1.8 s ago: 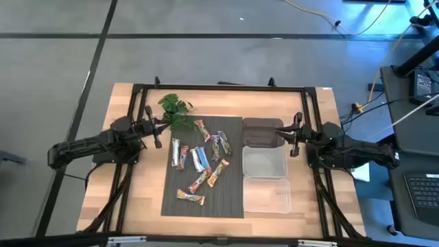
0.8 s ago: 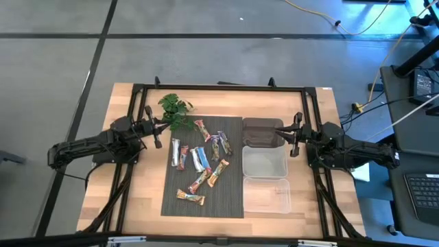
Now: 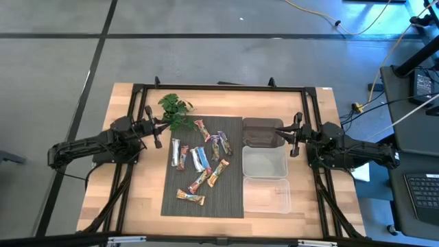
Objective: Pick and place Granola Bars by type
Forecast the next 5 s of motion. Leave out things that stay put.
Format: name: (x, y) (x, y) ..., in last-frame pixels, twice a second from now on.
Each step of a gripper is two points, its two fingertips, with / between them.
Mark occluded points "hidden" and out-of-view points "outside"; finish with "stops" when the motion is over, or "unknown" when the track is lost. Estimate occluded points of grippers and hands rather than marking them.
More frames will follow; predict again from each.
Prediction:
robot's right gripper: (275, 132)/(275, 129) (275, 132)/(275, 129) (275, 132)/(275, 129) (275, 132)/(275, 129) (275, 132)/(275, 129) (275, 132)/(275, 129) (275, 131)/(275, 129) (275, 131)/(276, 128) (275, 131)/(276, 128) (276, 126)/(277, 124) (276, 128)/(278, 119)

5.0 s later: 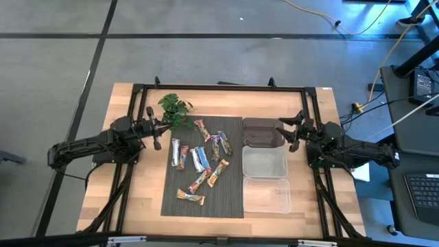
robot's right gripper: (276, 128)/(278, 119) (283, 123)/(286, 110) (259, 114)/(264, 101) (235, 126)/(241, 114) (222, 142)/(227, 131) (221, 145)/(227, 135) (223, 149)/(229, 138) (223, 149)/(228, 138) (222, 149)/(228, 138) (223, 147)/(227, 141) (221, 144)/(223, 141)

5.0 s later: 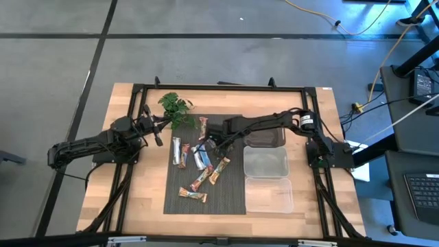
purple granola bar: (224, 141) hidden hidden hidden hidden hidden hidden (260, 131) stops
robot's right gripper: (221, 144)/(223, 141) (232, 138)/(233, 135) (255, 127)/(256, 124) (264, 130)/(265, 127) (262, 134)/(264, 128) (239, 138)/(238, 130) (220, 168)/(216, 159) (220, 177)/(216, 169) (220, 176)/(215, 169) (220, 174)/(218, 169) (218, 171)/(216, 167)

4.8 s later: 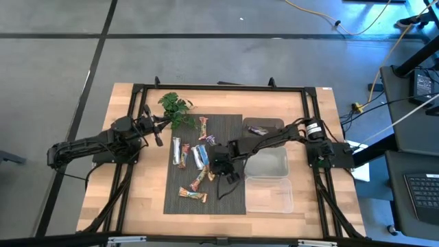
orange granola bar: (219, 170) (233, 168) (247, 166) (259, 164) (263, 164) stops
robot's right gripper: (220, 172)/(217, 168) (223, 169)/(221, 165) (248, 167)/(248, 163) (258, 165)/(259, 161) (261, 166)/(261, 162) (261, 168)/(262, 162) (251, 158)/(252, 149) (229, 146)/(230, 135) (228, 132)/(231, 118) (250, 140)/(252, 126) (253, 147)/(253, 133)

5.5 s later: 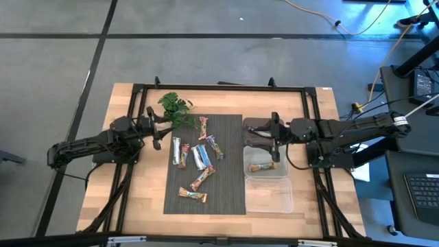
red granola bar: (202, 178) (202, 178) (202, 178) (202, 178) (202, 178) (202, 178) (202, 174) (221, 177) (259, 181) (270, 188) (269, 190)
robot's right gripper: (253, 145)/(253, 131) (248, 146)/(249, 132) (234, 157)/(232, 143) (212, 175)/(205, 162) (208, 181)/(202, 172) (208, 181)/(203, 174) (207, 175)/(205, 172) (226, 178)/(225, 175) (263, 178)/(264, 174) (273, 188)/(274, 184) (274, 190)/(275, 186)

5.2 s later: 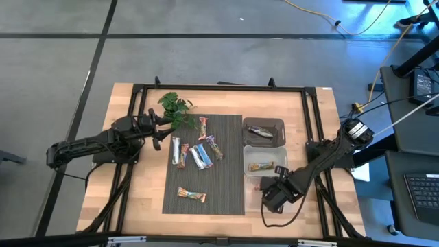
purple granola bar: (215, 148) (215, 148) (215, 148) (215, 148) (215, 148) hidden hidden hidden (213, 146) (236, 140) (260, 133)
robot's right gripper: (271, 193)/(272, 188) (270, 191)/(272, 183) (252, 175)/(252, 166) (230, 156)/(232, 142) (211, 153)/(214, 139) (212, 152)/(216, 142) (214, 155)/(218, 145) (216, 151)/(218, 147) (216, 148)/(217, 146) (243, 134)/(244, 131) (264, 139)/(265, 137)

